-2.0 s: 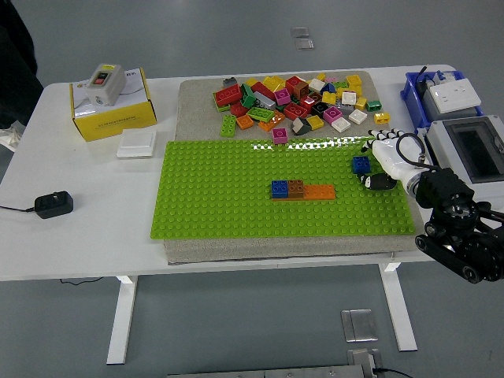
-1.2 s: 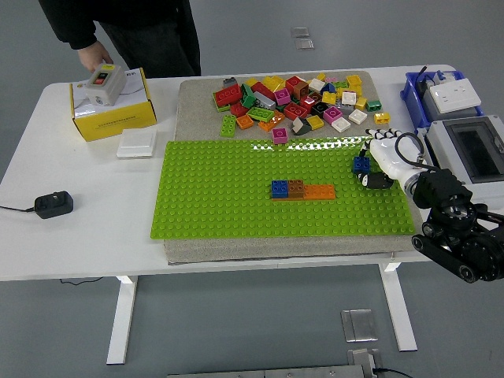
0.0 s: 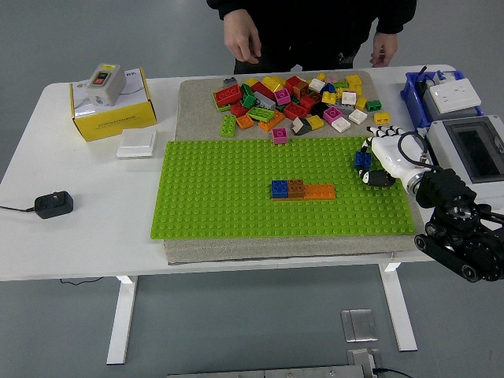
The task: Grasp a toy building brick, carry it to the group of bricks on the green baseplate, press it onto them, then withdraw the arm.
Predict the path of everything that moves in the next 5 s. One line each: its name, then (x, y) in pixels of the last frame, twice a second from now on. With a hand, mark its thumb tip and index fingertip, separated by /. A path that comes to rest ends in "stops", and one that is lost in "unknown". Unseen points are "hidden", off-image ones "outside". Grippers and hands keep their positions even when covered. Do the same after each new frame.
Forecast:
blue square brick: (362, 161) (336, 169) (314, 180) (311, 182) (313, 188) stops
brown square brick: (301, 90) (301, 90) (305, 75) (339, 81) (358, 139) stops
white and black robot hand: (360, 170)/(362, 153) (335, 178)/(336, 161) (313, 189)/(313, 171) (311, 191)/(310, 172) (310, 196)/(311, 179) stops
human hand on the left: (259, 55)/(257, 62) (309, 85)/(305, 93) (310, 68)/(306, 79) (348, 83)/(338, 91) (362, 135)/(365, 143) (286, 77)/(281, 85) (221, 38)/(215, 39) (242, 54)/(239, 60) (244, 56)/(241, 62) stops
human hand on the right: (373, 61)/(376, 67) (385, 54)/(387, 59) (380, 58)/(382, 64) (383, 59)/(385, 64) (383, 49)/(387, 54) (382, 56)/(384, 61) (384, 58)/(392, 61) outside outside outside outside

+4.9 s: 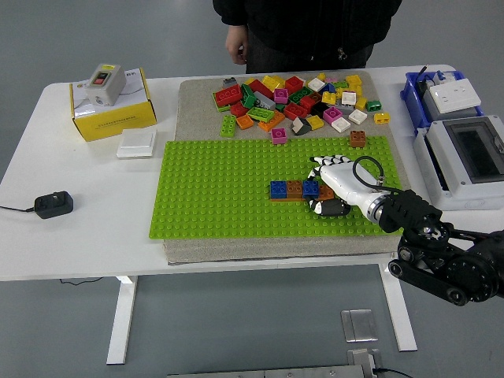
white and black robot hand: (308, 198)/(309, 180) (308, 198)/(309, 180) (308, 198)/(309, 180) (307, 196)/(305, 178) (307, 195)/(303, 176) (310, 187)/(303, 167) (314, 188)/(310, 169) (313, 196)/(310, 179) (311, 198)/(310, 183) stops
human hand on the left: (245, 57)/(242, 64) (245, 57)/(242, 64) (244, 58)/(241, 65) (245, 58)/(242, 65) (239, 47)/(237, 54) (190, 19)/(187, 18) outside outside outside outside outside
human hand on the right: outside outside outside (411, 6)/(415, 12) (363, 48)/(369, 50) (328, 43)/(334, 46) (172, 49)/(180, 54) outside outside outside outside

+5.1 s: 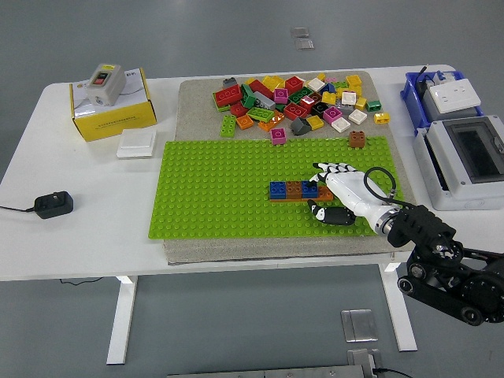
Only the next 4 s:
white and black robot hand: (309, 200)/(308, 185) (310, 201)/(309, 185) (311, 202)/(310, 186) (308, 200)/(308, 184) (307, 164)/(305, 149) (373, 128)/(375, 114) outside (491, 65)/(498, 55) (493, 67)/(500, 57)

